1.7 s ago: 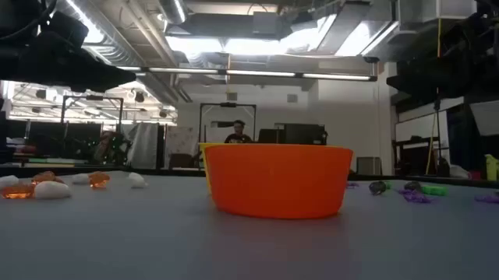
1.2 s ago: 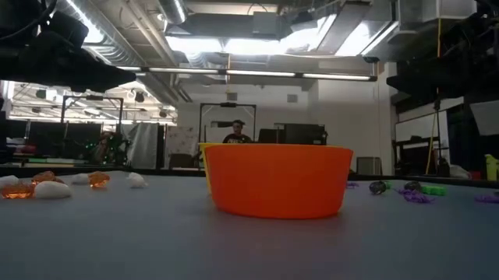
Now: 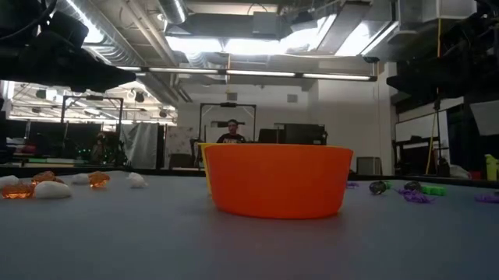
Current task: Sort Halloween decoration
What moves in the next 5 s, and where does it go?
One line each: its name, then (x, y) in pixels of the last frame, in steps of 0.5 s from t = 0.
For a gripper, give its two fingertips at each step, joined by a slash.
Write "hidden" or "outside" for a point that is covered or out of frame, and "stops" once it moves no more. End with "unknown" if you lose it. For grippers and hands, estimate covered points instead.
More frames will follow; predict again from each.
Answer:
robot's right gripper: (399, 75)/(387, 84) (399, 73)/(387, 83) (399, 72)/(387, 85) (385, 61)/(383, 76) (372, 43)/(375, 55) (349, 65)/(357, 68) (345, 121)/(353, 123) (327, 146)/(333, 148) (324, 165)/(327, 162) (331, 173)/(332, 171) (333, 174)/(333, 173)

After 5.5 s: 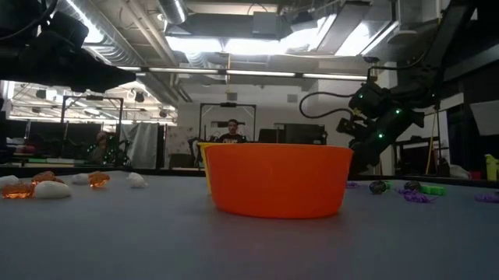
robot's left gripper: (136, 76)/(134, 75) (136, 76)/(134, 75) (136, 76)/(134, 75) (136, 76)/(134, 75) (136, 76)/(134, 75) (136, 76)/(134, 75) (136, 77)/(134, 75) (136, 77)/(134, 75) (136, 75)/(135, 74) (138, 70)/(138, 66) (139, 70)/(141, 62)
robot's right gripper: (334, 180)/(334, 178) (334, 180)/(334, 179) (335, 180)/(335, 179) (335, 180)/(335, 180) (322, 165)/(322, 165) (296, 123)/(296, 123) (277, 129)/(277, 129) (272, 141)/(272, 141) (271, 140)/(271, 139) (269, 129)/(271, 128) (279, 102)/(279, 103)

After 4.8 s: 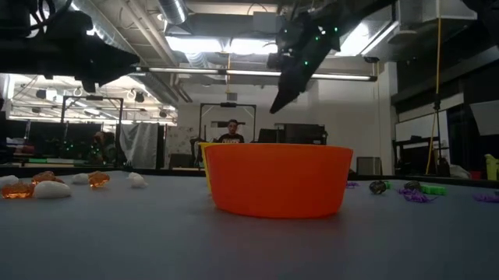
white ghost figure: (135, 177) (135, 177) (135, 177) (135, 177) (135, 177) (136, 178) (136, 178) (136, 178) (139, 177) (143, 175) (147, 175)
robot's left gripper: (137, 67)/(139, 58) (145, 79)/(148, 70) (158, 100)/(163, 95) (153, 142)/(158, 139) (135, 171)/(140, 171) (131, 180)/(135, 181) (132, 181)/(134, 181) (132, 181)/(134, 181) (132, 181)/(133, 181) (139, 178)/(141, 178) (144, 175)/(145, 175)
robot's right gripper: (271, 111)/(272, 111) (293, 92)/(292, 94) (324, 103)/(322, 105) (347, 121)/(345, 123) (345, 126)/(344, 128) stops

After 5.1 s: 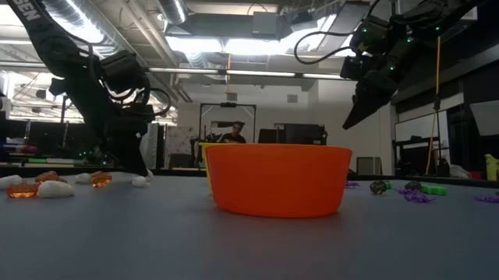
white ghost figure: (147, 175) (148, 175) (152, 172) (161, 163) (169, 155) (184, 132) (203, 107) (207, 107) hidden hidden hidden
robot's left gripper: (144, 175)/(146, 175) (144, 174)/(146, 174) (145, 174)/(146, 174) (145, 174)/(146, 174) (158, 164)/(159, 164) (185, 134)/(186, 133) (199, 101)/(201, 99) (218, 121)/(220, 120) (240, 131)/(242, 130) (237, 134)/(243, 132) (236, 135)/(244, 132)

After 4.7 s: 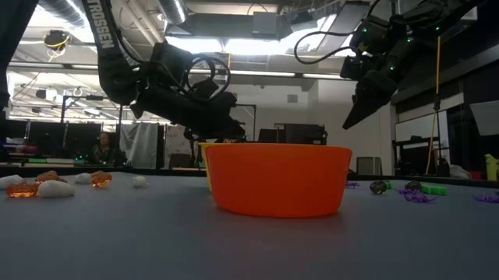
green toy block: (385, 185) (385, 185) (385, 185) (385, 185) (385, 185) (385, 185) hidden hidden hidden (272, 121) hidden
robot's left gripper: (236, 135)/(244, 132) (236, 135)/(244, 132) (236, 135)/(244, 132) (236, 135)/(244, 132) (236, 135)/(244, 132) (236, 135)/(244, 132) (236, 135)/(244, 132) (238, 129)/(245, 126) (238, 99)/(245, 97) (233, 91)/(239, 88) (233, 103)/(239, 100)
robot's right gripper: (345, 126)/(344, 128) (350, 129)/(349, 131) (375, 138)/(369, 141) (382, 168)/(371, 168) (393, 186)/(381, 186) (394, 189)/(382, 190) (389, 190)/(387, 190) (359, 169)/(356, 169) (288, 123)/(287, 122) (263, 123)/(263, 121) (258, 135)/(259, 134)

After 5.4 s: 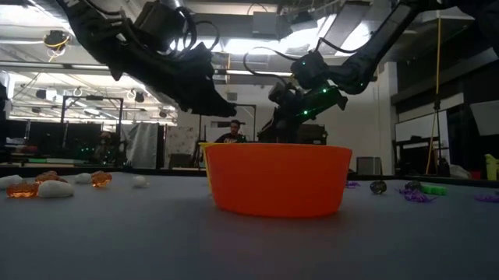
robot's left gripper: (231, 115)/(235, 113) (201, 116)/(202, 111) (139, 145)/(131, 137) (119, 154)/(107, 148) (109, 175)/(95, 173) (105, 187)/(91, 187) (106, 187)/(92, 187) (106, 187)/(94, 187) stops
robot's right gripper: (258, 135)/(259, 134) (263, 139)/(264, 133) (263, 140)/(265, 134) stops

